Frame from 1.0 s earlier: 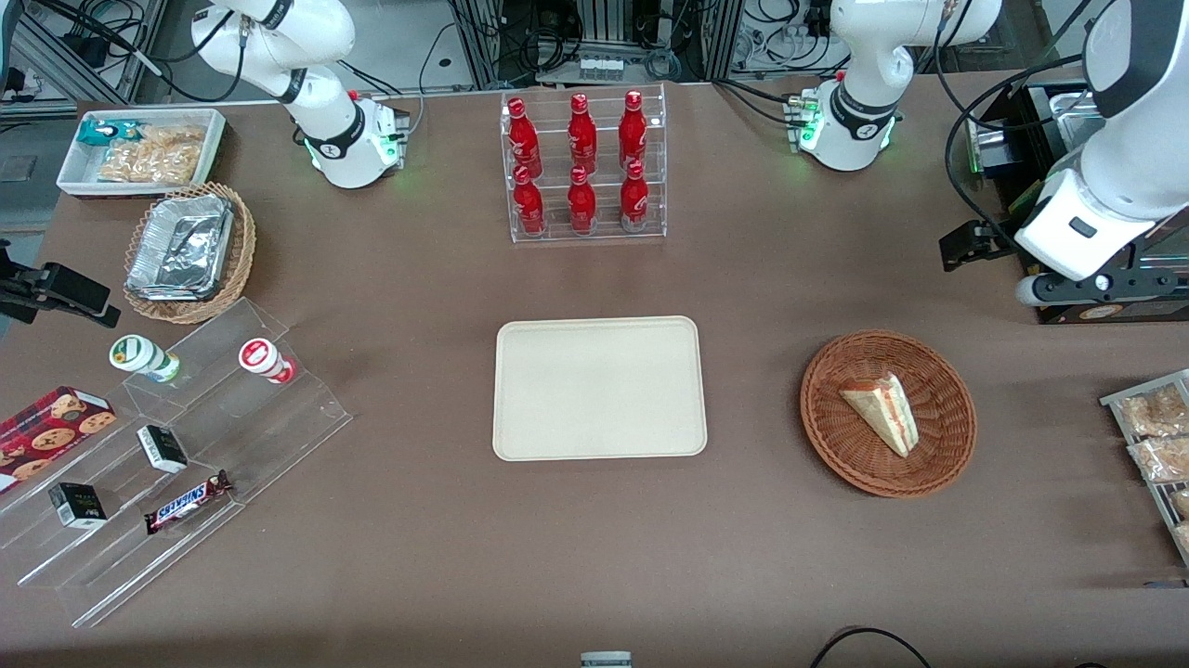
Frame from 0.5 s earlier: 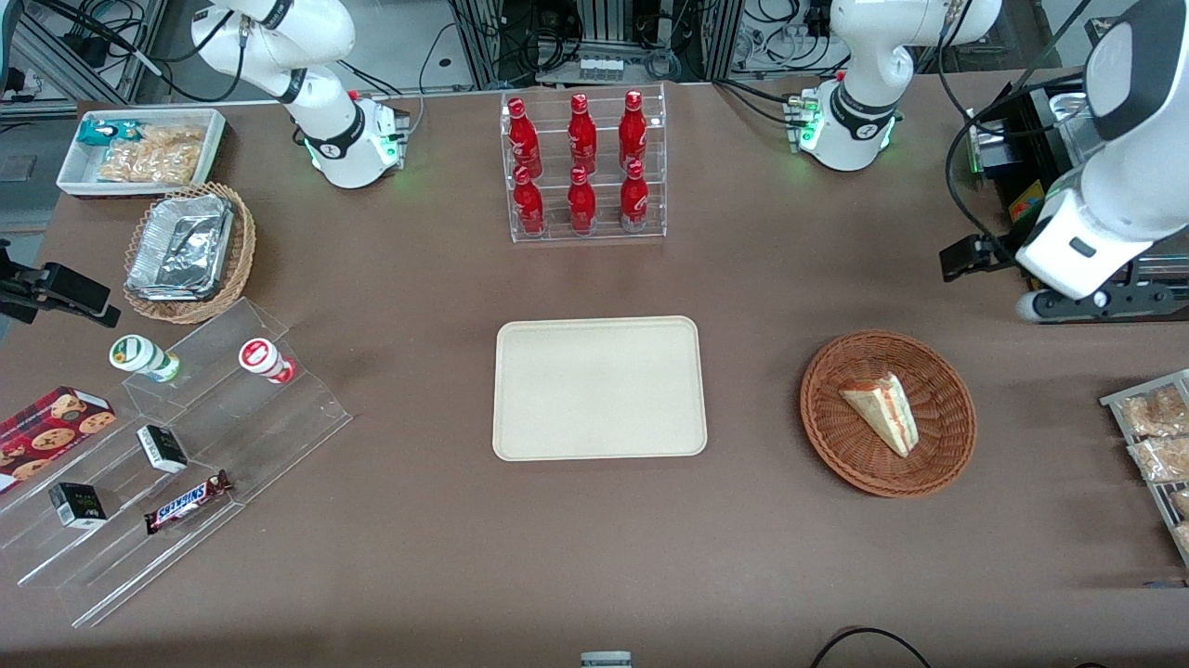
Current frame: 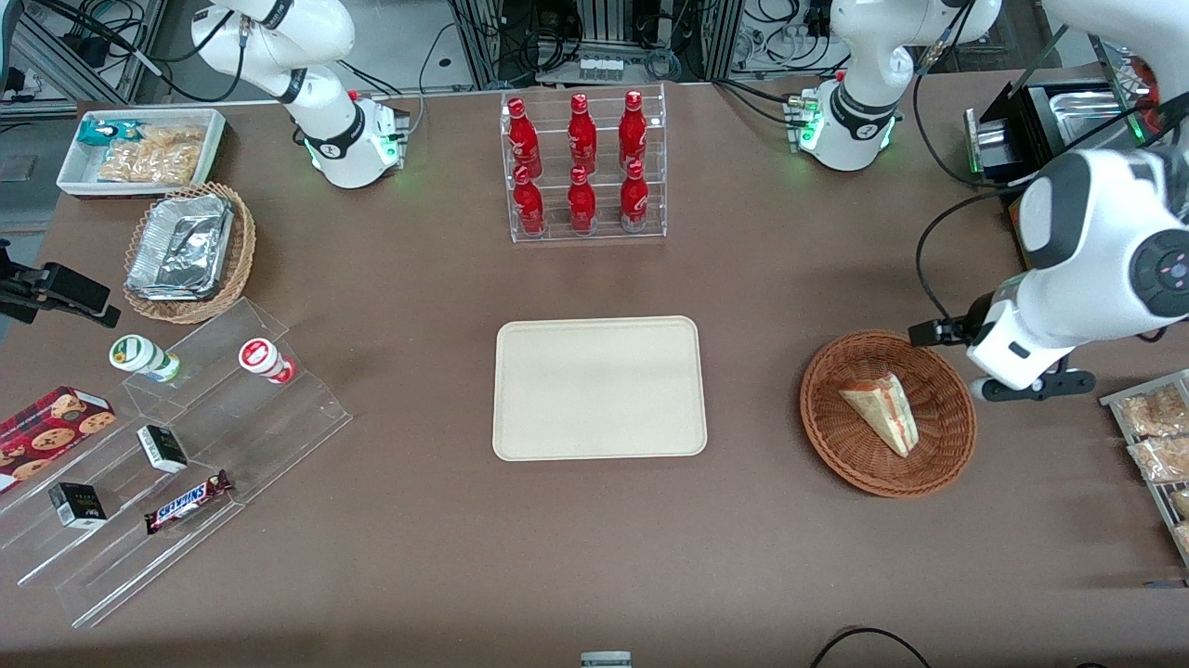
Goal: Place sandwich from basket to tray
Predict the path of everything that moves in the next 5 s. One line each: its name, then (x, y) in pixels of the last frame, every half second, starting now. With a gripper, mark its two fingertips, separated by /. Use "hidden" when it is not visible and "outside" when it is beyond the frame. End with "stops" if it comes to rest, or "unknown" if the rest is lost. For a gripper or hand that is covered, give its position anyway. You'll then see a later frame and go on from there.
wrapped triangular sandwich: (882, 412) (882, 412) (882, 412) (882, 412) (875, 410) (832, 398) (790, 385) (709, 387) (623, 389) (610, 388) (602, 385)
gripper: (918, 339)/(980, 332) (893, 374)/(945, 357) (875, 405)/(909, 369) (866, 409)/(896, 372) (872, 400)/(884, 386) (878, 367)/(886, 362) (786, 346)/(794, 344) (687, 348)/(695, 347) (618, 361)/(625, 360) (596, 360)/(603, 358) (589, 361)/(611, 357)

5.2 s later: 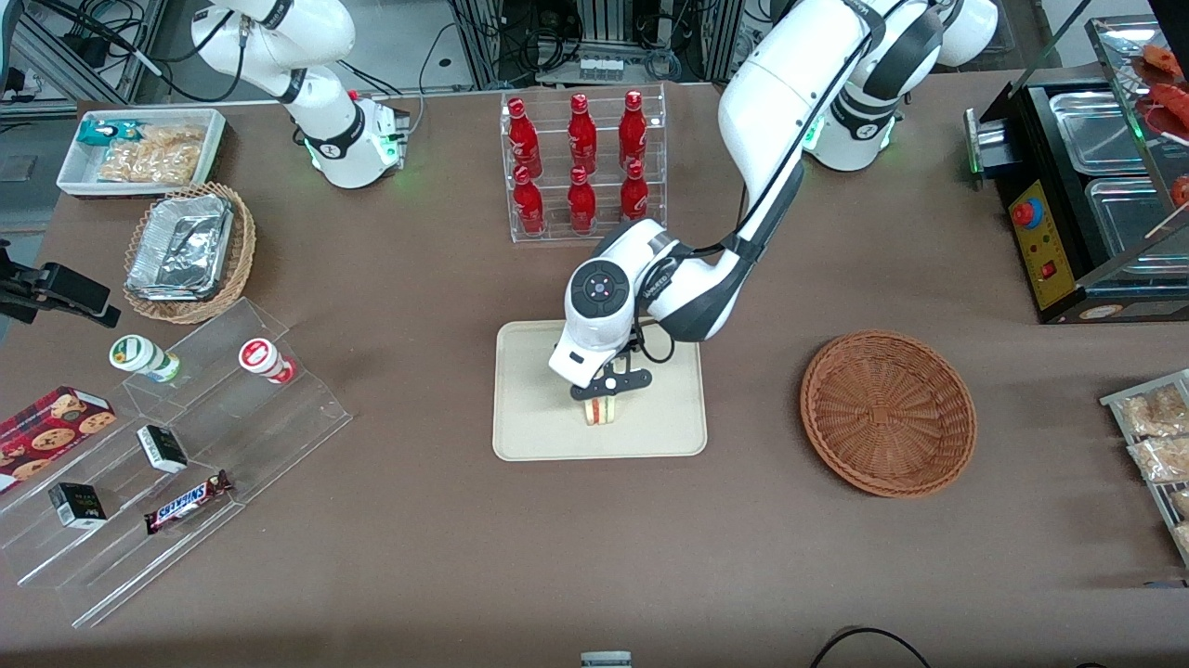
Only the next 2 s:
gripper: (580, 363)/(618, 355) (578, 345)/(630, 333) (629, 327)/(685, 310) (706, 336)/(764, 315) (804, 316)/(869, 302)

